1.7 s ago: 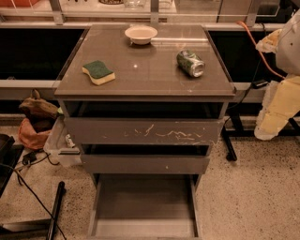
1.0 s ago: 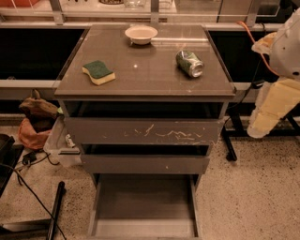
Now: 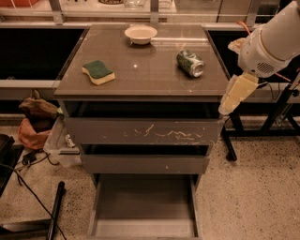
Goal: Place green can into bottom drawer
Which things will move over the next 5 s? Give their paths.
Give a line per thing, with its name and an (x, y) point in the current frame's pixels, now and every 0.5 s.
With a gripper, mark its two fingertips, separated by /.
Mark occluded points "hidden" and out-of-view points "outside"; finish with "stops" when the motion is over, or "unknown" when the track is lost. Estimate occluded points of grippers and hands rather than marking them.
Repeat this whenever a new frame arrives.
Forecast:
gripper: (224, 112)/(229, 46) (213, 94)/(221, 34) (204, 85)/(212, 32) (195, 81)/(203, 35) (190, 79)/(198, 36) (187, 78)/(196, 37) (184, 77)/(193, 38) (181, 78)/(192, 42) (178, 80)/(189, 50) (176, 82)/(187, 54) (177, 80)/(187, 54)

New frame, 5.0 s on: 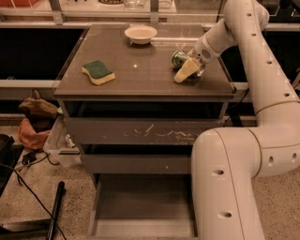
green can: (187, 63) (186, 62) (186, 61) (188, 60) (195, 54) (198, 49) (194, 50) (195, 51) (191, 64) (185, 82) (182, 90)
gripper: (177, 80)/(187, 54) (180, 73)/(187, 54) (181, 71)/(186, 54) (184, 70)/(189, 53) (192, 64)/(196, 47) (194, 60)/(199, 42) (190, 61)/(195, 42) (191, 62)/(196, 43) (186, 75)/(192, 56) (179, 94)/(185, 74) (176, 101)/(182, 81)

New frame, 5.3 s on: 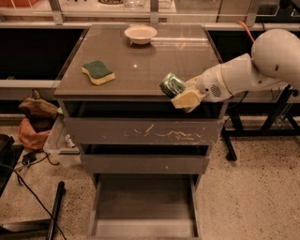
green can: (180, 93) (166, 121) (157, 145) (153, 153) (142, 179) (138, 188) (137, 185) (137, 189) (137, 195) (137, 201) (139, 205)
gripper: (174, 104)/(180, 84) (160, 133)/(166, 113) (151, 156)/(157, 136) (148, 164)/(154, 145) (138, 189)/(143, 171) (133, 198)/(139, 181) (133, 195)/(138, 179) (133, 199)/(138, 184) (132, 204)/(138, 190) (132, 210)/(138, 196) (134, 214)/(140, 201)

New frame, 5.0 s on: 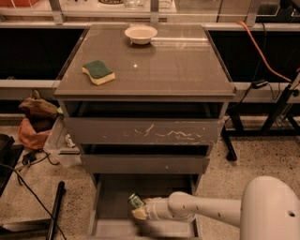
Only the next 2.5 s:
gripper: (134, 214)/(140, 201) (136, 215)/(142, 203) (137, 216)/(143, 204) (136, 216)/(143, 204) (135, 217)/(144, 204) (134, 221)/(149, 202)

